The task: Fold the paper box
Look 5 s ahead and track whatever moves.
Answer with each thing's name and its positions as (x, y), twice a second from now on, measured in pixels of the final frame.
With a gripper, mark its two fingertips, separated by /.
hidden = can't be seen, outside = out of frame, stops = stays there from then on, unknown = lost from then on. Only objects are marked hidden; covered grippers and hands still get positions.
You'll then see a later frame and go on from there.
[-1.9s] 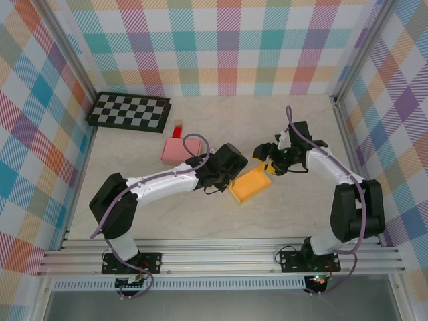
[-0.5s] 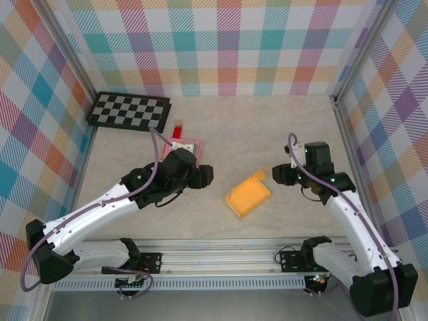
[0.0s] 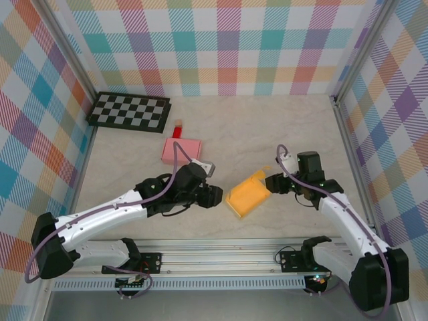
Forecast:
yellow paper box: (249, 194) (249, 194) (253, 178) (256, 173) (257, 169) (257, 167) (256, 167) (255, 166) (254, 164) (255, 167) (254, 171)
robot's left gripper: (209, 191)/(220, 194) (209, 191)/(220, 195) (207, 187)/(218, 190) (224, 164)/(234, 171) (235, 156)/(243, 161) (231, 160)/(241, 165) (234, 152)/(239, 155) (239, 156)/(239, 156) (237, 144)/(237, 144) (235, 156)/(235, 156) (237, 165)/(237, 165)
robot's right gripper: (266, 181)/(274, 178) (259, 173)/(264, 170) (271, 164)/(271, 164) (281, 160)/(281, 160) (279, 162)/(279, 162) (279, 161)/(279, 161) (278, 161)/(278, 161) (275, 166)/(276, 166) (271, 150)/(272, 150) (272, 159)/(272, 159) (274, 171)/(276, 171)

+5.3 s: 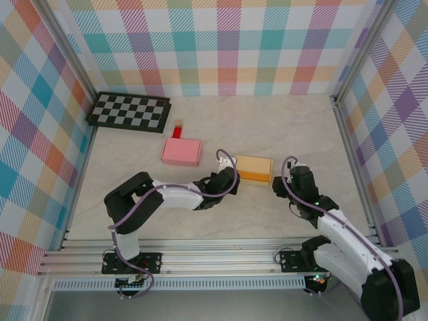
robot's left gripper: (231, 174)/(231, 174) (230, 175)/(230, 175) (230, 177)/(231, 177) (223, 169)/(234, 172) (226, 175)/(236, 175) (227, 178)/(235, 177) (224, 177)/(234, 177) (223, 176)/(239, 170) (226, 176)/(244, 164) (228, 179)/(247, 166) (231, 181)/(248, 170)
robot's right gripper: (276, 180)/(281, 181) (268, 169)/(279, 170) (263, 167)/(274, 169) (263, 170)/(274, 172) (264, 171)/(274, 172) (265, 176)/(275, 177) (263, 169)/(273, 171) (264, 171)/(273, 173) (264, 173)/(273, 174) stops

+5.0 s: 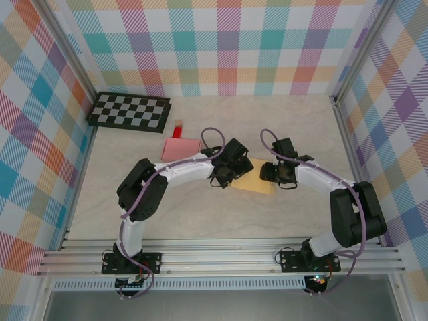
robot's right gripper: (264, 175)/(273, 176) (264, 175)/(273, 176) (264, 175)/(274, 177) (264, 174)/(274, 175) (265, 180)/(273, 182) (262, 185)/(271, 188) (261, 185)/(270, 187) (262, 186)/(270, 188) (262, 186)/(270, 188) (262, 182)/(269, 185) (259, 183)/(270, 186)

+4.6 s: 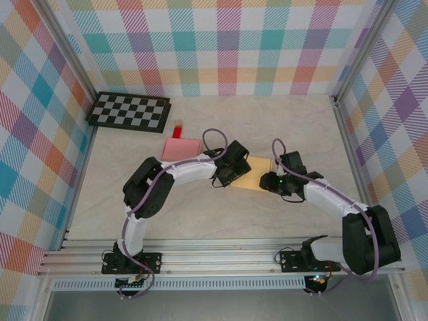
robot's right gripper: (262, 183)/(270, 186) (258, 182)/(268, 185) (260, 184)/(269, 187) (261, 185)/(268, 187) (264, 186)/(270, 188) (265, 187)/(272, 188) (269, 189)/(273, 190) (266, 188)/(272, 190) (263, 182)/(271, 184) stops

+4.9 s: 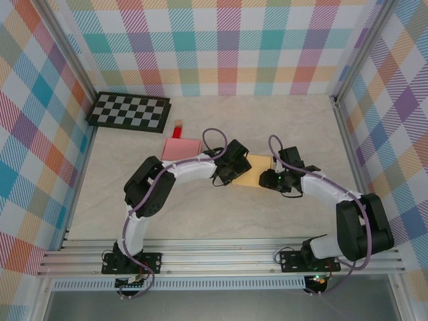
robot's right gripper: (261, 182)/(269, 184) (263, 182)/(271, 184) (262, 183)/(270, 185) (263, 183)/(271, 185) (264, 182)/(271, 184) (263, 183)/(271, 184) (263, 183)/(271, 185) (263, 182)/(271, 184) (263, 182)/(271, 184) (265, 183)/(272, 185) (272, 189)/(276, 191)

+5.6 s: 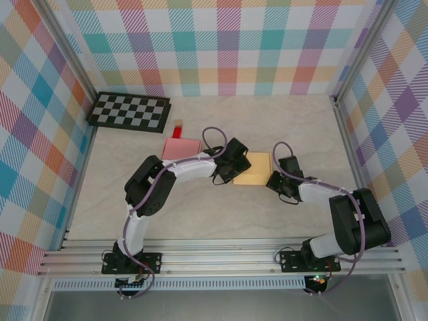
yellow paper box: (252, 169) (250, 167) (249, 167) (249, 166) (248, 165) (245, 168) (245, 167) (245, 167) (245, 172) (246, 176) (246, 177)
robot's left gripper: (231, 176)/(244, 167) (230, 174)/(243, 165) (230, 174)/(243, 165) (230, 174)/(243, 165) (229, 173)/(242, 164) (225, 168)/(240, 161) (244, 126)/(256, 127) (252, 152)/(261, 152) (254, 155)/(262, 154) (256, 153)/(263, 151) (242, 154)/(253, 150)
robot's right gripper: (272, 182)/(272, 183) (268, 180)/(270, 180) (260, 177)/(261, 178) (242, 179)/(243, 179) (240, 177)/(240, 178) (264, 175)/(266, 176) (264, 183)/(265, 184) (263, 180)/(264, 181) (263, 174)/(263, 175) (267, 172)/(267, 172) (273, 174)/(274, 175)

